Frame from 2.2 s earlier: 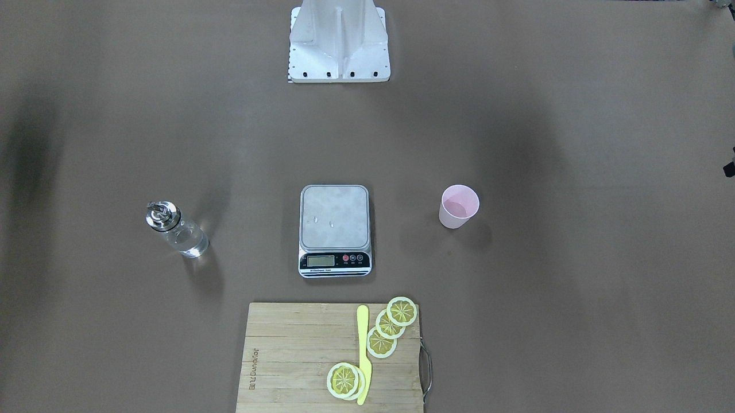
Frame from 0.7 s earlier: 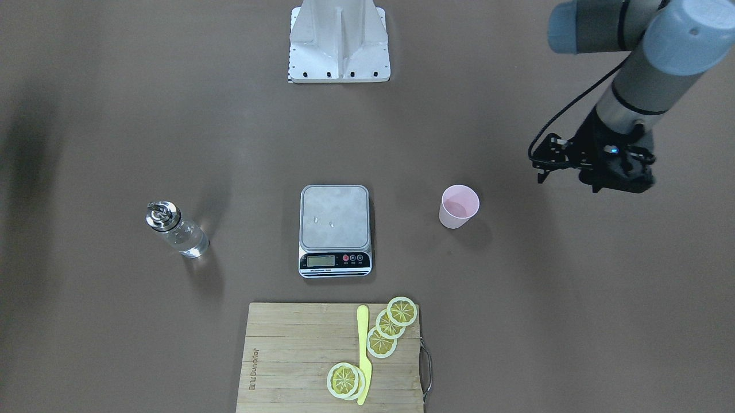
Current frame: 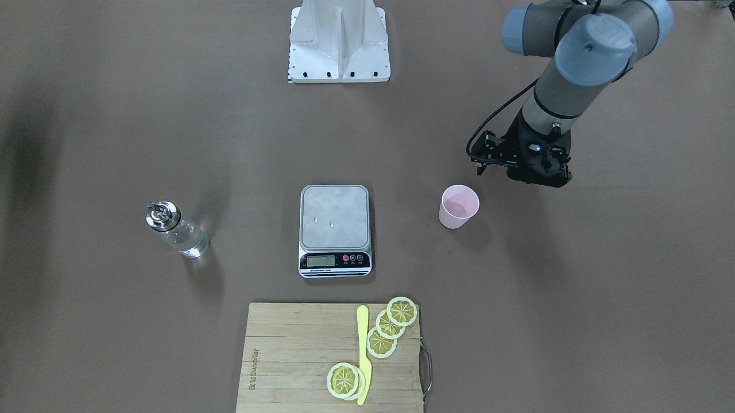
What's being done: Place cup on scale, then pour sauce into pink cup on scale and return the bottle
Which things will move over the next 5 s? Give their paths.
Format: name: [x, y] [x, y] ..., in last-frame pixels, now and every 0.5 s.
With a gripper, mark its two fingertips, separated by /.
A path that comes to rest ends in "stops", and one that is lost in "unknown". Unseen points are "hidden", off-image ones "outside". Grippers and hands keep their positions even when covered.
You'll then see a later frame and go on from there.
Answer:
pink plastic cup: [458, 206] [458, 206] [458, 206] [458, 206] [458, 206] [449, 205] [432, 202] [415, 200] [381, 198] [347, 196] [338, 198]
robot's left gripper: [511, 188]/[470, 181] [497, 197]/[463, 191] [495, 197]/[463, 192] [490, 201]/[462, 197] [486, 204]/[463, 202] [476, 206]/[467, 205] [468, 204]/[467, 204] [435, 196]/[434, 196] [391, 185]/[390, 185] [361, 187]/[360, 188] [363, 197]/[362, 197]
robot's right gripper: outside outside outside outside outside outside outside outside outside outside [37, 181]/outside

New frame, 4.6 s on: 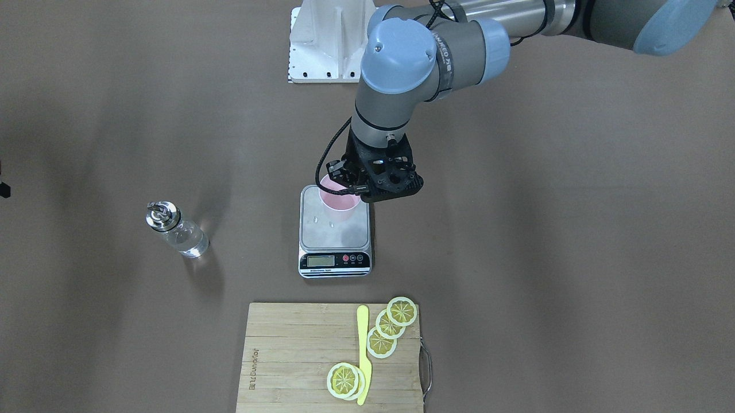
robot's left gripper: [361, 189]/[360, 189] [361, 195]/[360, 196] [354, 192]/[353, 192] [352, 195]/[350, 195] [362, 194]/[344, 195] [396, 192]/[358, 191] [451, 198]/[412, 194] [486, 201]/[446, 195] [491, 202]/[451, 197] stops
robot's right gripper: [5, 192]/outside [40, 181]/outside [52, 181]/[0, 210] [67, 179]/[18, 211] [71, 177]/[22, 209] [77, 164]/[29, 197] [81, 160]/[32, 192] [82, 167]/[30, 193] [117, 169]/[69, 193] [154, 169]/[109, 191] [188, 178]/[145, 200]

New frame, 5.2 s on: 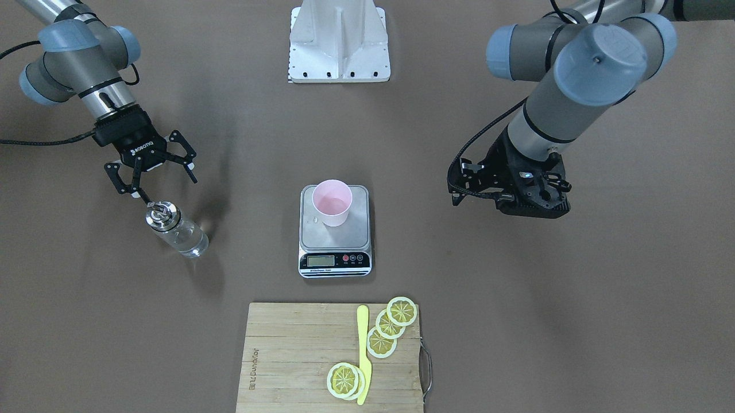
robot's right gripper: [196, 184]/[154, 206] [198, 189]/[156, 211] [191, 196]/[148, 217] [196, 204]/[155, 225] [198, 212]/[156, 233] [200, 222]/[160, 242] [202, 220]/[162, 241] [200, 220]/[160, 242] [199, 228]/[159, 249] [208, 233]/[168, 254] [210, 236]/[173, 256]

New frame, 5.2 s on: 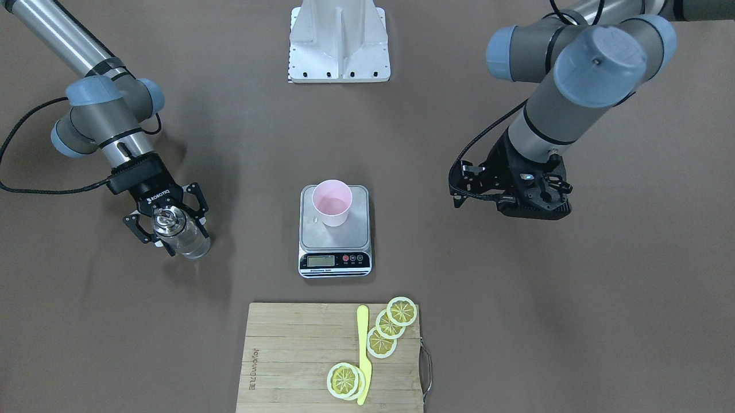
clear glass bottle with metal spout: [181, 232] [175, 233] [183, 227] [192, 221] [207, 208] [225, 191] [238, 185] [245, 195] [248, 201] [249, 206] [237, 206]
robot's left gripper: [497, 206]/[458, 202] [497, 205]/[458, 201] [507, 206]/[468, 202] [576, 211]/[536, 204] [652, 208]/[610, 198] [685, 200]/[643, 187] [697, 193]/[656, 180] [700, 192]/[660, 178] stops
robot's right gripper: [208, 239]/[175, 256] [202, 242]/[171, 258] [191, 236]/[156, 253] [198, 231]/[160, 246] [239, 227]/[205, 238] [244, 206]/[216, 214] [245, 195]/[221, 201] [249, 206]/[229, 212] [255, 219]/[238, 225] [247, 221]/[231, 226] [234, 221]/[220, 225]

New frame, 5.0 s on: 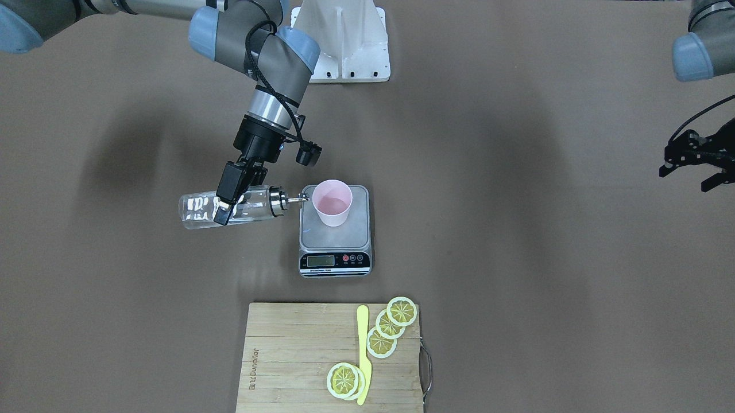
clear glass bottle with metal spout: [237, 206] [241, 202] [243, 198] [243, 195] [243, 188] [243, 180] [243, 173] [240, 171] [237, 169] [219, 174] [193, 181]
robot's left gripper: [702, 188]/[663, 174] [701, 187]/[662, 173] [704, 185]/[665, 172] [701, 184]/[664, 170] [705, 184]/[668, 170] [707, 184]/[669, 170] [707, 184]/[669, 171] [708, 185]/[670, 172] [711, 191]/[672, 177] [725, 213]/[687, 197] outside/[705, 198]
robot's right gripper: [234, 221]/[220, 225] [238, 217]/[226, 220] [240, 212]/[229, 215] [238, 211]/[229, 213] [237, 208]/[228, 209] [232, 193]/[221, 192] [245, 190]/[229, 189] [266, 192]/[242, 194] [256, 186]/[222, 192] [237, 187]/[200, 197] [211, 193]/[172, 204]

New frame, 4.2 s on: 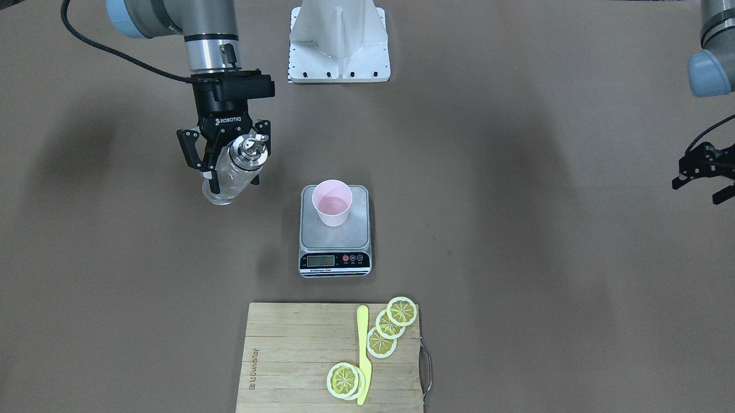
clear glass bottle with metal spout: [235, 169] [209, 176] [183, 184] [170, 190] [171, 194] [172, 197] [172, 197] [172, 196] [172, 194] stops
robot's left gripper: [713, 199]/[675, 185] [733, 215]/[695, 198] outside/[707, 196] outside/[708, 194] outside/[708, 189] outside/[708, 185] outside/[707, 178] stops
robot's right gripper: [253, 186]/[218, 194] [226, 189]/[189, 200] [203, 196]/[164, 206] [191, 214]/[155, 225] [181, 222]/[147, 233] [193, 213]/[161, 223] [198, 206]/[166, 216] [196, 204]/[165, 214] [196, 205]/[165, 215] [200, 202]/[167, 213] [206, 187]/[162, 203]

